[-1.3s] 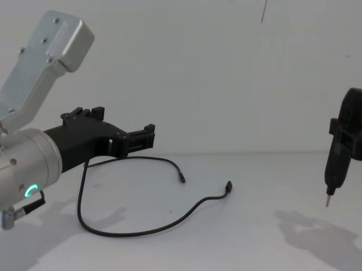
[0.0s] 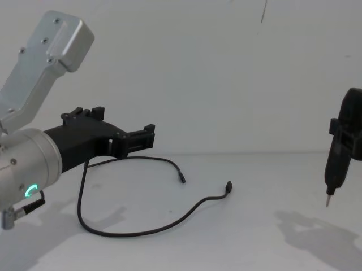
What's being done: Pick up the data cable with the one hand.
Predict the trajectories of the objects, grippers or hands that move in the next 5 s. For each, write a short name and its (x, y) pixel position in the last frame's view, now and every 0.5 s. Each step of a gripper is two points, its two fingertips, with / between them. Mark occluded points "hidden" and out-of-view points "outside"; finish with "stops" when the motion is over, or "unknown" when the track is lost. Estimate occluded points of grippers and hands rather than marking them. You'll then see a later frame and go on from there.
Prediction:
black data cable: (146, 196) (146, 196) (146, 196) (146, 196) (146, 196) (146, 196) (146, 196) (146, 196) (146, 196) (140, 195) (132, 194)
left gripper: (150, 137)/(100, 116) (150, 137)/(100, 116) (166, 152)/(119, 127) (182, 166)/(139, 137) (193, 175)/(151, 148) (204, 182)/(162, 158) (214, 190)/(173, 168) (216, 200)/(178, 177) (211, 205)/(174, 182) (201, 202)/(183, 187) (191, 195)/(188, 191)

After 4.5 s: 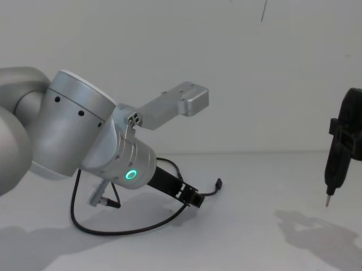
black data cable: (140, 195) (132, 194) (130, 190) (127, 187) (126, 183) (126, 178) (123, 180) (121, 181) stops
black voltage tester pen: (343, 142) (343, 142) (337, 136) (331, 127) (326, 109) (321, 91) (307, 95) (293, 99) (286, 91) (281, 85) (277, 89)
left gripper: (201, 202)/(183, 187) (191, 195)/(188, 191) (186, 186)/(183, 182) (179, 179)/(176, 174) (165, 176)/(164, 170) (152, 174)/(152, 167) (145, 177)/(145, 169) (138, 180)/(139, 171) (135, 181)/(136, 172) stops
right gripper: (332, 127)/(338, 125) (332, 127)/(338, 125) (327, 120)/(334, 119) (322, 110)/(329, 110) (318, 91)/(325, 93) (315, 72)/(321, 75) (299, 76)/(306, 79) (284, 81)/(291, 83) (277, 72)/(283, 75) (273, 65)/(279, 69) (269, 68)/(275, 72)

